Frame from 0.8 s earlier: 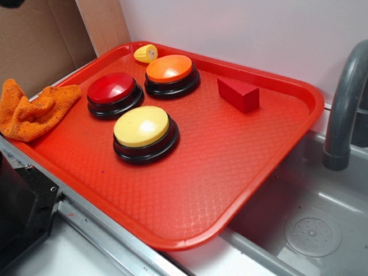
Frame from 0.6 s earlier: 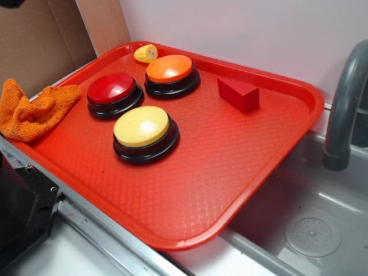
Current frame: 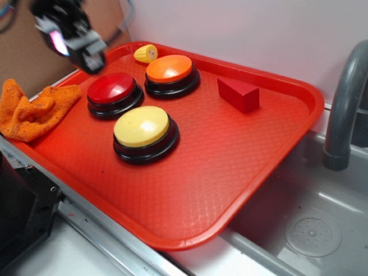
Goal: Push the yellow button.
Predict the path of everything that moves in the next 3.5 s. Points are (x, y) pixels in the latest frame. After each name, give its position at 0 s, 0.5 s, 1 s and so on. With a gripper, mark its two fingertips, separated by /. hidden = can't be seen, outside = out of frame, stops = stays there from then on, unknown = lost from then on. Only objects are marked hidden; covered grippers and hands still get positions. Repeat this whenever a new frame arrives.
robot's right gripper: (69, 56)/(92, 69) (133, 105)/(155, 125) (144, 104)/(165, 128) (124, 78)/(147, 102) (122, 67)/(142, 92) (112, 52)/(133, 74) (106, 47)/(128, 68) (101, 39)/(125, 59)

